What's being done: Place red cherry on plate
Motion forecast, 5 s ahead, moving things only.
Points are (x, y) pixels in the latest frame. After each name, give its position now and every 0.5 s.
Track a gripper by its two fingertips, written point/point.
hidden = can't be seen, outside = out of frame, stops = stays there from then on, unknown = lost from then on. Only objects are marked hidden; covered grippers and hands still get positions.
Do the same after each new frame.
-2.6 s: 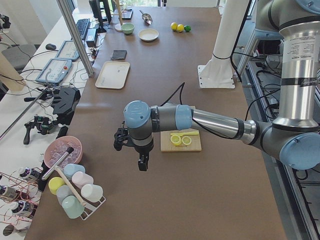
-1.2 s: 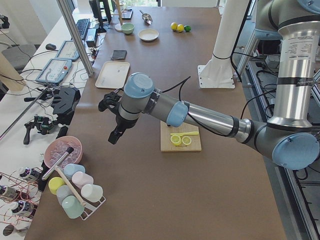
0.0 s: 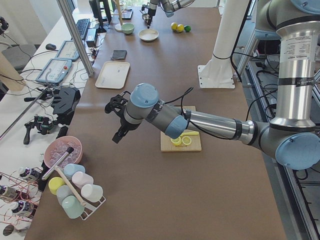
cream round plate: (149, 34) (149, 34) (148, 35) (147, 41) (151, 55) (154, 69) (155, 75) stops
robot's left gripper: (117, 140)/(129, 127) (117, 140)/(129, 127) (117, 140)/(129, 127) (117, 140)/(129, 127) (117, 140)/(129, 126) (117, 140)/(129, 126) (117, 140)/(129, 126) (128, 133)/(135, 118) (151, 127)/(155, 112) (164, 128)/(167, 116) (162, 128)/(164, 118)
robot's right gripper: (149, 32)/(150, 29) (152, 33)/(152, 31) (151, 34)/(151, 34) (149, 37)/(149, 36) (149, 51)/(149, 51) (157, 65)/(157, 65) (159, 69)/(161, 68) (151, 55)/(153, 52) (145, 32)/(146, 28) (147, 17)/(146, 13) (149, 11)/(148, 7)

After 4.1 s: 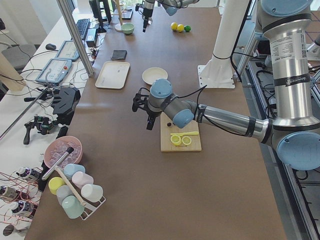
dark red cherry pair: (172, 124) (172, 124) (172, 124) (172, 124) (173, 125) (173, 125) (172, 118) (164, 100) (158, 84) (155, 80) (154, 77)
robot's left gripper: (154, 126)/(157, 112) (164, 128)/(167, 116) (163, 127)/(164, 118) (167, 127)/(166, 118) (168, 127)/(168, 121) (168, 127)/(167, 125) (167, 120)/(167, 119) (160, 101)/(160, 100) (152, 81)/(152, 79) (152, 74)/(151, 71) (151, 77)/(149, 67)
robot's right gripper: (145, 30)/(145, 26) (148, 16)/(147, 12) (149, 11)/(148, 6) (150, 10)/(148, 6) (150, 10)/(148, 5) (150, 9)/(148, 5) (150, 9)/(149, 5) (153, 9)/(152, 5) (158, 10)/(158, 5) (160, 11)/(160, 7) (162, 12)/(162, 8)

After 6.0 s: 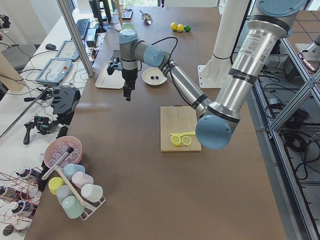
robot's left gripper: (128, 104)/(133, 93) (136, 147)/(141, 131) (147, 172)/(151, 154) (150, 177)/(153, 158) (150, 178)/(153, 159) (150, 181)/(153, 162) (150, 184)/(153, 165) stops

